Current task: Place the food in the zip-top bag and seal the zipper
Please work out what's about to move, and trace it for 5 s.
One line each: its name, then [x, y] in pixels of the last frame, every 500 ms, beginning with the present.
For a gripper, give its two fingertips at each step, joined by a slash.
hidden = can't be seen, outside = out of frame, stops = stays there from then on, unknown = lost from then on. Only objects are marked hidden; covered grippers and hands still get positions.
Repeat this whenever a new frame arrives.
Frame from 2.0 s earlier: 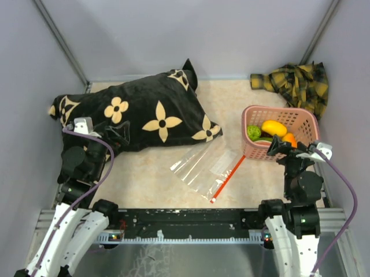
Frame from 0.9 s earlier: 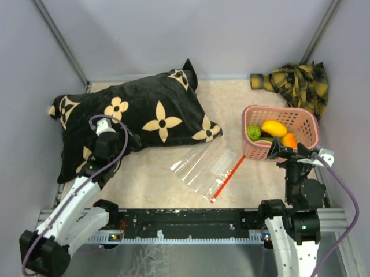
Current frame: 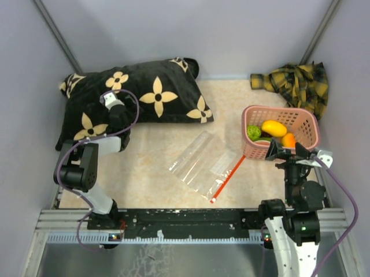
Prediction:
clear zip-top bag with red zipper: [207, 166] [207, 166] [207, 166] [207, 166] [204, 165] [189, 162] [180, 162] stops
robot's left gripper: [122, 111]/[136, 102] [125, 110]/[140, 103] [150, 129]/[167, 128] [185, 152]/[201, 159] [191, 151]/[207, 158] [171, 152]/[188, 157] [159, 156]/[176, 157] stops
robot's right gripper: [274, 136]/[297, 141] [273, 136]/[295, 141] [256, 140]/[276, 143] [245, 146]/[262, 147] [238, 149]/[254, 149] [230, 150]/[245, 148] [198, 164]/[214, 159] [193, 164]/[208, 165] [196, 168]/[206, 171] [194, 168]/[203, 172] [194, 166]/[201, 169]

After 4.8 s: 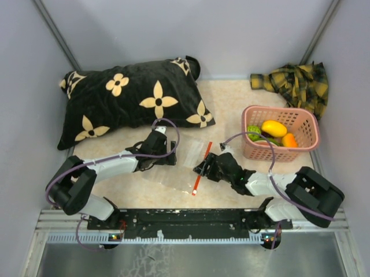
clear zip-top bag with red zipper: [178, 162] [178, 162] [178, 162] [178, 162] [177, 161] [175, 159] [169, 156] stops
robot's left gripper: [159, 159]/[176, 160] [158, 160]/[176, 161] [169, 160]/[186, 164] [186, 175]/[201, 183] [187, 178]/[200, 185] [189, 180]/[190, 180] [184, 177]/[184, 177] [185, 172]/[185, 172] stops
robot's right gripper: [194, 169]/[202, 172] [197, 168]/[206, 171] [212, 166]/[225, 169] [225, 161]/[241, 166] [231, 163]/[247, 169] [226, 162]/[241, 167] [210, 163]/[223, 167] [195, 163]/[204, 165] [191, 162]/[198, 164] [190, 161]/[196, 163] [191, 158]/[196, 160]

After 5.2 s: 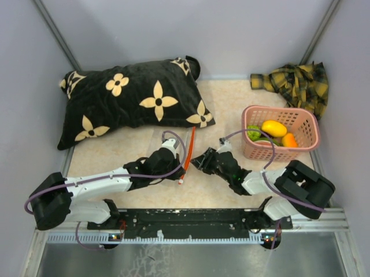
clear zip-top bag with red zipper: [168, 154] [168, 154] [168, 154] [169, 156] [169, 158] [171, 154] [173, 152] [175, 152] [178, 152] stops
robot's left gripper: [185, 171]/[185, 171] [185, 171]/[185, 171] [185, 172]/[185, 172] [186, 172]/[186, 172] [186, 172]/[186, 172] [178, 167]/[186, 168] [172, 149]/[185, 150] [177, 148]/[190, 149] [174, 147]/[184, 147] [173, 141]/[185, 141] [178, 145]/[187, 145]
robot's right gripper: [191, 160]/[195, 162] [191, 158]/[195, 160] [192, 157]/[196, 159] [189, 157]/[193, 158] [188, 159]/[190, 160] [186, 150]/[186, 150] stops

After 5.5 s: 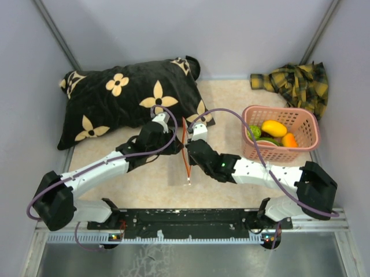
clear zip-top bag with red zipper: [181, 152] [183, 152] [184, 146] [182, 138] [180, 131] [180, 127] [179, 140] [178, 141] [176, 140] [177, 142] [180, 144]
robot's left gripper: [175, 145]/[183, 145] [184, 151]/[188, 151] [180, 132]/[180, 132] [164, 117]/[164, 117] [167, 126]/[167, 126] [163, 120]/[163, 120] [177, 133]/[177, 133] [170, 129]/[170, 129] [158, 126]/[158, 126] [167, 130]/[167, 130] [169, 133]/[169, 133]
robot's right gripper: [189, 150]/[189, 150] [188, 150]/[189, 150] [195, 144]/[195, 144] [194, 125]/[194, 125] [189, 132]/[189, 132] [193, 124]/[194, 124] [183, 134]/[189, 134] [187, 146]/[196, 145] [190, 147]/[201, 145] [185, 140]/[198, 138] [184, 139]/[200, 135]

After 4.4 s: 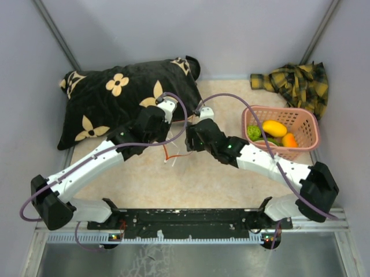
clear zip-top bag with red zipper: [177, 142] [180, 144] [178, 145] [174, 141] [173, 139] [171, 138] stops
pink plastic basket: [280, 133] [280, 133] [280, 133] [280, 133] [280, 133] [280, 133] [280, 133] [274, 135] [263, 137] [253, 140] [253, 140]
yellow mango: [274, 128] [274, 128] [274, 128] [274, 128] hidden hidden hidden hidden hidden [250, 135] [250, 135]
robot's left gripper: [166, 130]/[166, 130] [169, 132]/[169, 132] [172, 135]/[172, 135] [158, 126]/[158, 126] [157, 127]/[157, 127] [161, 125]/[161, 125] [153, 120]/[153, 120] [153, 125]/[153, 125] stops
robot's right gripper: [186, 141]/[198, 139] [185, 138]/[200, 134] [173, 138]/[190, 136] [186, 139]/[199, 138] [196, 138]/[210, 136] [187, 137]/[203, 132] [219, 121]/[238, 120] [233, 126]/[251, 128] [211, 145]/[227, 141] [222, 135]/[240, 132] [240, 138]/[258, 131]

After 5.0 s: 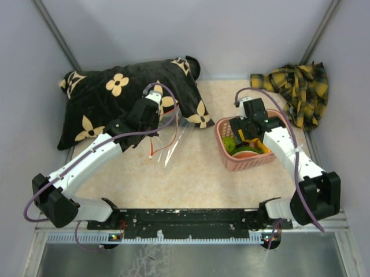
clear zip-top bag with red zipper: [170, 136] [171, 137] [171, 137] [171, 137] [172, 137] [172, 138] [174, 139] [175, 139] [176, 140] [177, 142] [177, 143]
yellow mango: [250, 135] [250, 135] [250, 135] [253, 135] [257, 136] [258, 132] [258, 124] [251, 117] [210, 119] [189, 122] [179, 124]
robot's left gripper: [154, 126]/[154, 126] [156, 127]/[156, 127] [157, 127]/[157, 127] [157, 127]/[157, 127] [157, 128]/[157, 128] [158, 128]/[158, 128] [159, 129]/[159, 129] [162, 130]/[162, 130] [163, 130]/[163, 130] [165, 131]/[165, 131] [166, 131]/[166, 131]
robot's right gripper: [240, 138]/[258, 131] [238, 137]/[253, 126] [238, 137]/[250, 125] [244, 130]/[258, 123] [248, 130]/[262, 125] [248, 136]/[263, 132] [250, 126]/[264, 123] [246, 121]/[261, 118] [205, 122]/[218, 115] [176, 127]/[187, 116] [170, 131]/[181, 122]

